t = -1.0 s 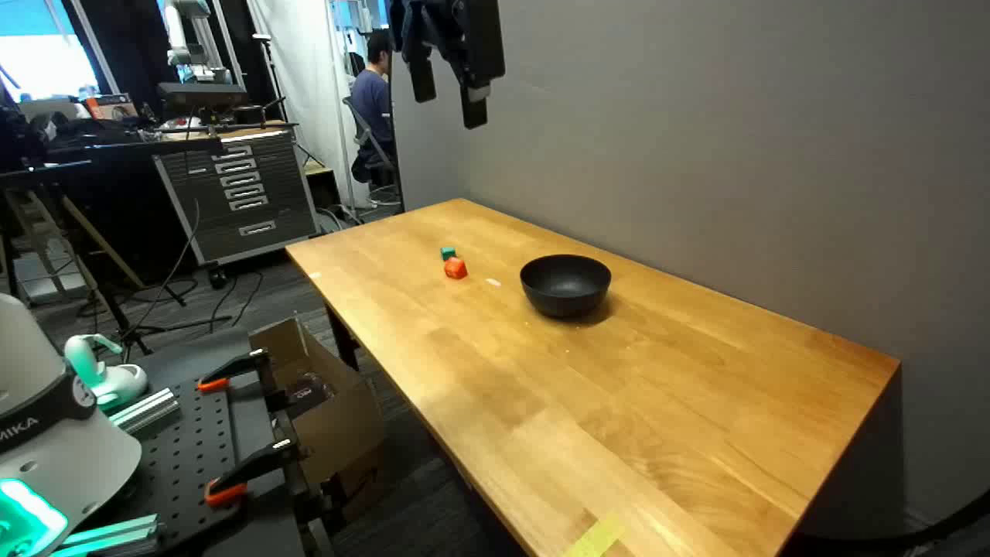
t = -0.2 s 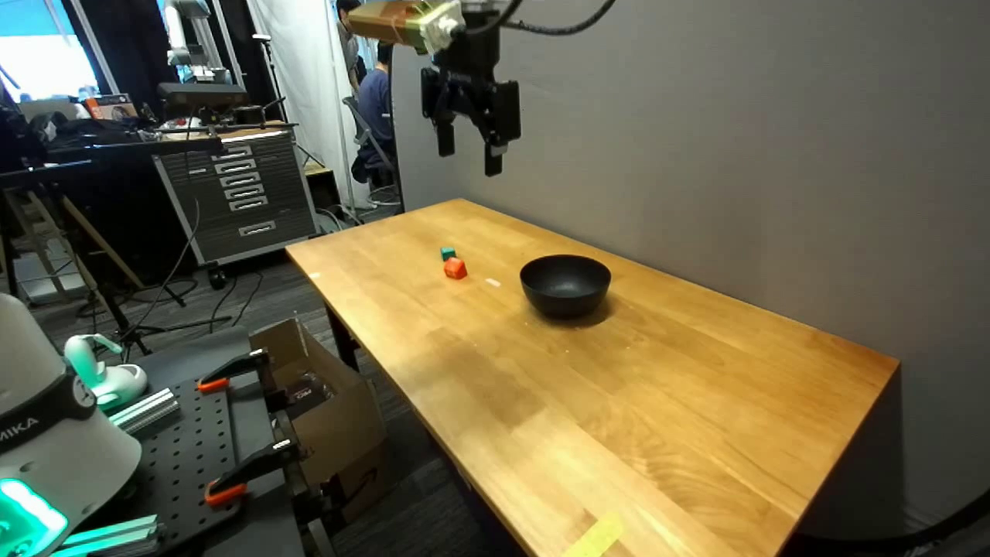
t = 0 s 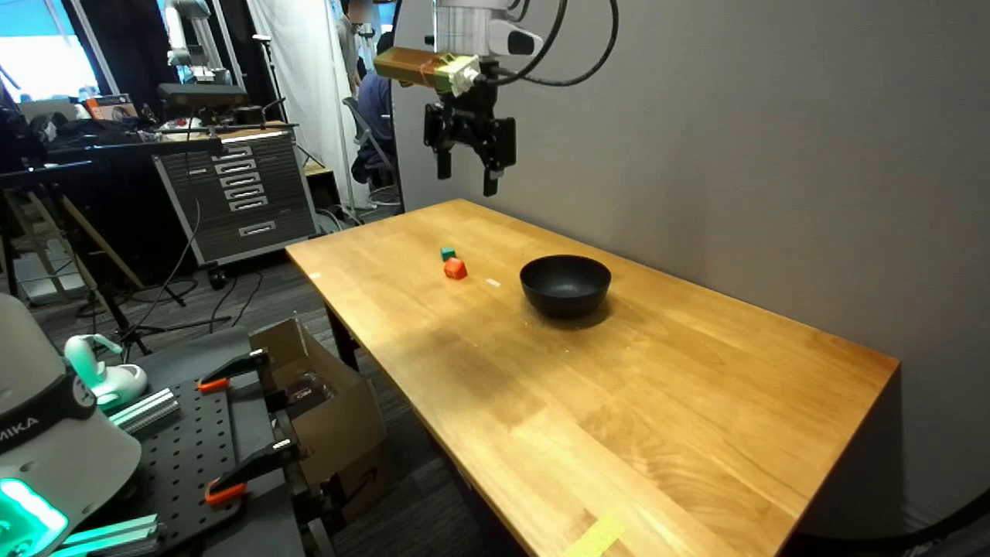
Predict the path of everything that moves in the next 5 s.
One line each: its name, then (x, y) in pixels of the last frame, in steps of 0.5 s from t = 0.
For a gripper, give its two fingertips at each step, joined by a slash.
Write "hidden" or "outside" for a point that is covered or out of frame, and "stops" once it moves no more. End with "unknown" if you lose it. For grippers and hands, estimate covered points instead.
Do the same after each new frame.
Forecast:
red block: (455, 268) (455, 268) (455, 268) (455, 268) (455, 268) (473, 263) (525, 246) (558, 243) (556, 262) (554, 281) (554, 285)
gripper: (490, 195)/(447, 181) (492, 229)/(452, 219) (489, 247)/(451, 236) (475, 258)/(439, 250) (475, 269)/(441, 263) (474, 274)/(457, 273) (549, 242)/(530, 245) (580, 253)/(561, 255) (573, 268)/(538, 267) (516, 241)/(482, 237) (474, 235)/(440, 232)

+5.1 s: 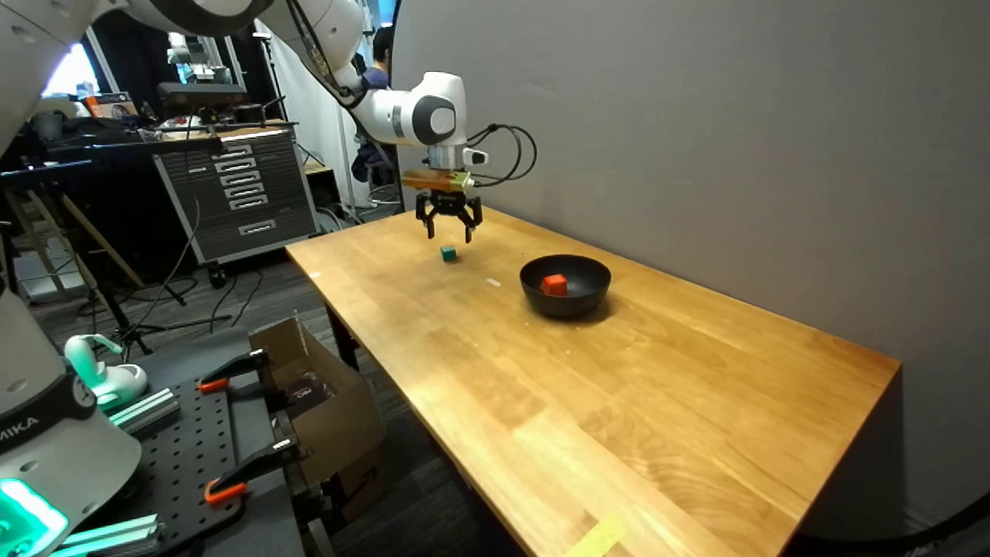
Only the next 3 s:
small green block: (449, 254) (445, 253) (441, 253) (441, 252) (473, 248) (532, 241) (554, 265)
gripper: (468, 240)/(434, 237) (456, 257)/(422, 253) (451, 254)/(418, 252) (445, 255)/(429, 254) (482, 252)/(468, 253) (547, 239)/(531, 240) (567, 259)/(551, 259)

